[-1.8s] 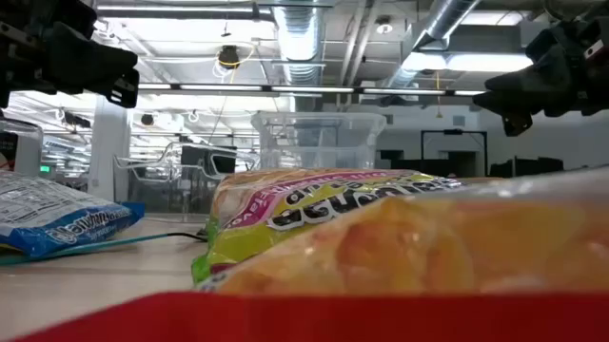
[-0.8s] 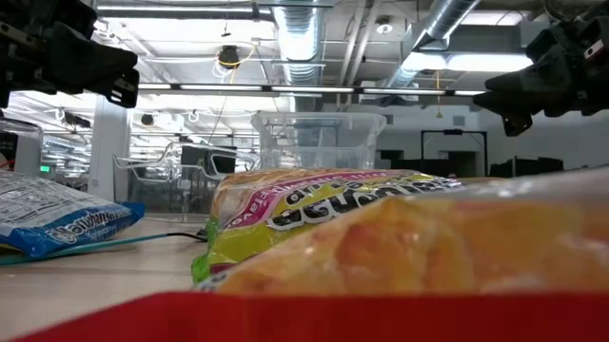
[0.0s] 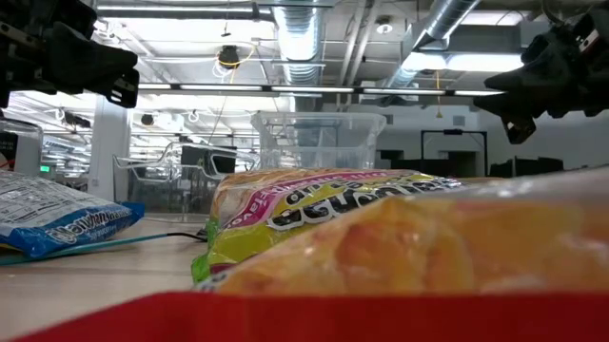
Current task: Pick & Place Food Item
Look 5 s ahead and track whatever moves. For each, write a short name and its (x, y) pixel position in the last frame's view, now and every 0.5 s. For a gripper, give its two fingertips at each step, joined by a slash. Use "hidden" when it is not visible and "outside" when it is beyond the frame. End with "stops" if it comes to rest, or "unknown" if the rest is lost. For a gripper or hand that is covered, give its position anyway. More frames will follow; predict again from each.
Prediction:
robot's left gripper: (136, 62)/(136, 62) (136, 62)/(136, 62) outside outside outside outside (175, 28)/(155, 2) (104, 65)/(70, 46) (45, 116)/(10, 117) (43, 138)/(16, 132) (24, 144)/(3, 141)
robot's right gripper: (484, 86)/(474, 102) (483, 81)/(473, 96) (489, 29)/(476, 47) outside outside outside outside outside outside stops

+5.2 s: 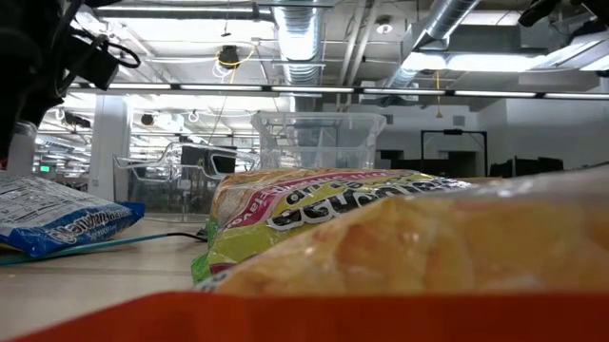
spice jar with dark label: (7, 169) (4, 167) (3, 167) (83, 108) (163, 48) (226, 1) hidden hidden hidden hidden hidden
robot's left gripper: (19, 151)/outside (4, 153)/outside outside (8, 152)/outside (77, 119)/(58, 93) outside outside outside outside outside outside

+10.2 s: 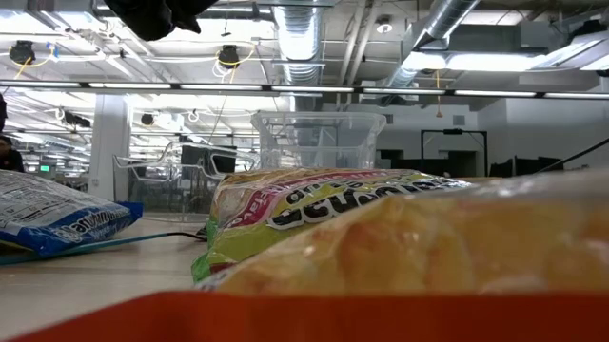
robot's left gripper: outside outside outside outside outside (323, 13)/(338, 11) (314, 46)/(328, 53) (305, 41)/(318, 51) (299, 15)/(313, 14) outside outside

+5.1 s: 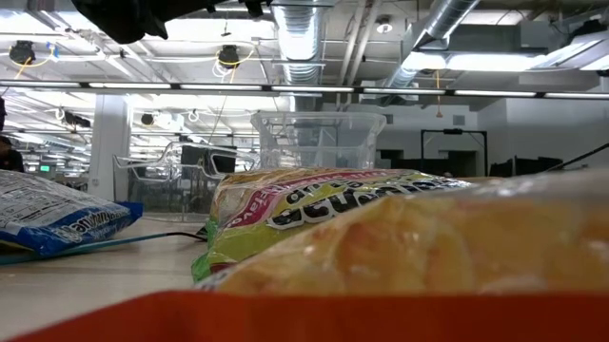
spice jar with dark label: hidden hidden hidden hidden (357, 12) (366, 19) (364, 20) (364, 21) (363, 25) (333, 23) (283, 16)
robot's left gripper: outside outside outside (309, 15)/(317, 1) (300, 13)/(305, 5) outside outside outside outside outside outside
robot's right gripper: outside outside outside outside (362, 22)/(357, 32) (370, 27)/(361, 37) (371, 27)/(361, 37) (370, 27)/(361, 37) (370, 20)/(357, 34) (385, 17)/(374, 31) (417, 9)/(408, 30)

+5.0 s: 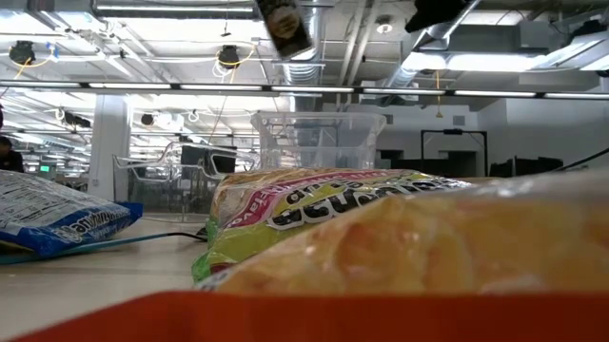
spice jar with dark label: (283, 16) (225, 60) (189, 92) (185, 125) (193, 160) (202, 174) (201, 176) (195, 181) (191, 184) stops
robot's left gripper: outside (232, 33)/(235, 29) (187, 68)/(200, 69) (184, 110)/(205, 109) (181, 145)/(202, 142) (196, 157)/(217, 159) (193, 159)/(214, 162) (186, 164)/(207, 168) (181, 160)/(205, 166) (200, 119)/(218, 116) (236, 23)/outside
robot's right gripper: (417, 9)/(408, 30) (426, 18)/(418, 39) (451, 27)/(439, 47) (463, 33)/(451, 50) (459, 23)/(448, 43) (456, 16)/(443, 37) (456, 16)/(443, 37) (456, 15)/(443, 37) (456, 14)/(443, 36) (456, 15)/(443, 37) (474, 51)/(467, 66)

